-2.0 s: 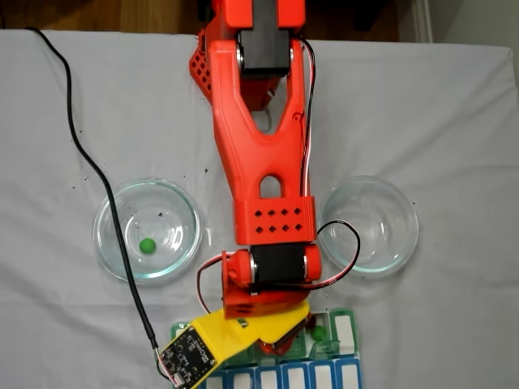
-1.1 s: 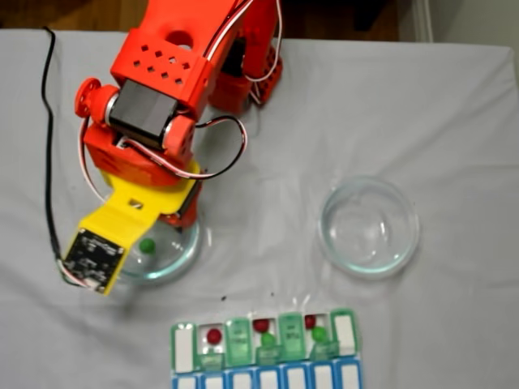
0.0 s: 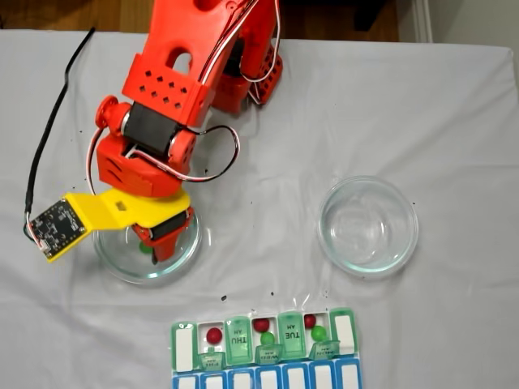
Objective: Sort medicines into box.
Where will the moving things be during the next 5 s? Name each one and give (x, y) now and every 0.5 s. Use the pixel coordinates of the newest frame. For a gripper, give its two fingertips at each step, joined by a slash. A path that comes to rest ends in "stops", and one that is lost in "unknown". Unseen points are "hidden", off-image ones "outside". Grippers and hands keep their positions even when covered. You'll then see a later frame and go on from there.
green pill: (148, 246) (148, 246) hidden hidden hidden hidden hidden hidden hidden hidden (139, 263)
gripper: (146, 241)/(159, 258) (152, 241)/(166, 256) (151, 246)/(163, 260) (153, 242)/(165, 256) (154, 241)/(166, 255) (157, 242)/(169, 256) (157, 242)/(169, 256) (157, 241)/(169, 255) (157, 239)/(166, 250) (155, 244)/(161, 252) (124, 260)/(129, 269)

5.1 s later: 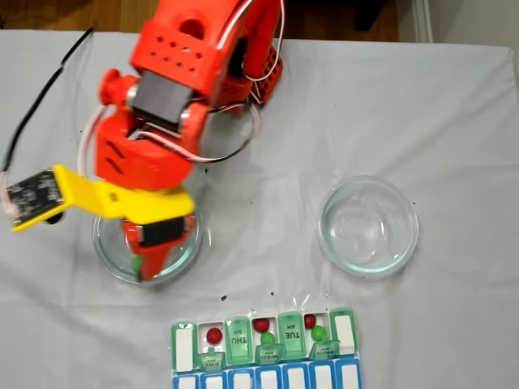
green pill: (139, 263) (188, 307) (206, 318) (206, 327) (208, 327) (200, 330) (204, 319) (204, 326) (202, 328) (201, 325) (199, 330)
gripper: (136, 263)/(141, 272) (190, 309)/(194, 318) (207, 321)/(212, 330) (206, 329)/(212, 337) (215, 326)/(220, 333) (211, 330)/(216, 338) (208, 319)/(213, 327) (206, 329)/(212, 337) (206, 332)/(212, 339) (206, 329)/(212, 337) (197, 337)/(202, 345)

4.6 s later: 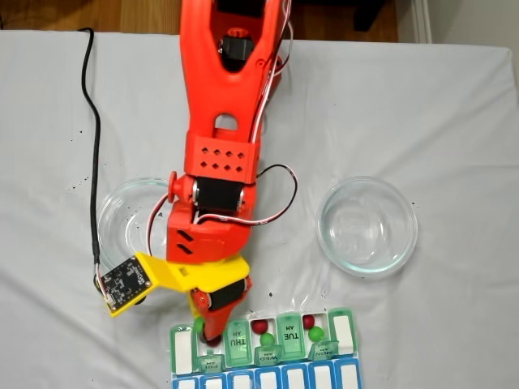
green pill: (201, 325) (198, 332) (195, 338) (193, 342) (195, 336) (197, 329) (206, 326) (212, 324) (204, 332) (204, 337) (209, 342)
gripper: (204, 327)/(210, 335) (197, 342)/(202, 351) (202, 351)/(207, 359) (204, 347)/(209, 356) (202, 335)/(208, 343) (202, 331)/(209, 339) (215, 336)/(222, 343) (215, 326)/(222, 333) (204, 335)/(211, 343) (207, 339)/(213, 347) (205, 351)/(218, 366)

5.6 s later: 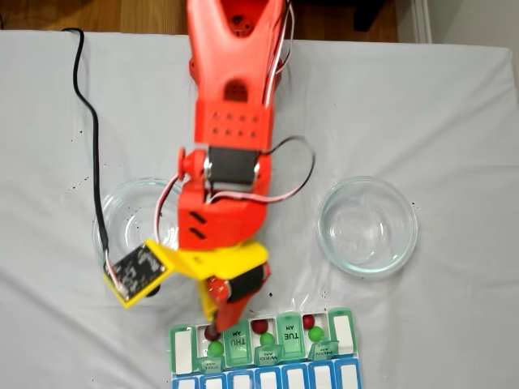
green MON lid: (324, 350) (324, 350) (323, 349) (321, 343) (319, 338) (317, 335) stops
gripper: (223, 329)/(223, 330) (312, 357)/(312, 357) (337, 373)/(337, 373) (332, 358)/(332, 358) (319, 328)/(319, 328) (312, 318)/(312, 318) (314, 302)/(314, 302) (311, 300)/(311, 300) (274, 371)/(274, 371) (272, 371)/(272, 371) (275, 363)/(275, 363)

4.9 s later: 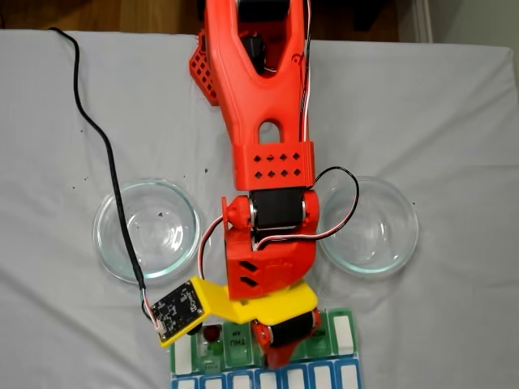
green WED lid: (267, 353) (266, 347) (264, 340) stops
green FRI lid: (211, 364) (211, 364) (211, 364) (211, 364) (211, 364) (211, 364) (211, 364) (211, 362) (211, 355) (211, 348) (211, 347)
gripper: (275, 364)/(275, 364) (273, 352)/(273, 352) (263, 334)/(263, 334) (267, 312)/(267, 312) (248, 349)/(248, 349) (225, 374)/(225, 374) (219, 365)/(219, 365) (207, 374)/(207, 374) (208, 352)/(208, 352) (210, 337)/(210, 337) (215, 334)/(215, 334)

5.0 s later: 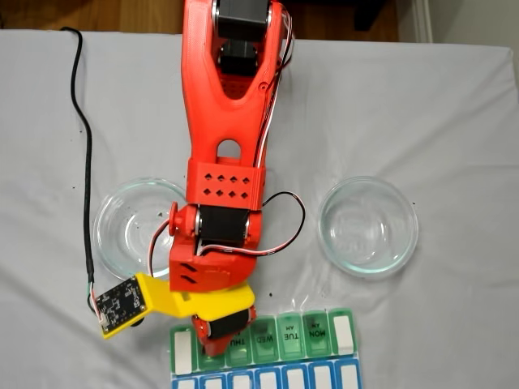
gripper: (215, 334)/(215, 334) (216, 320)/(216, 320) (222, 307)/(222, 307) (221, 316)/(221, 316) (237, 260)/(237, 260) (248, 186)/(248, 186) (244, 165)/(244, 165) stops

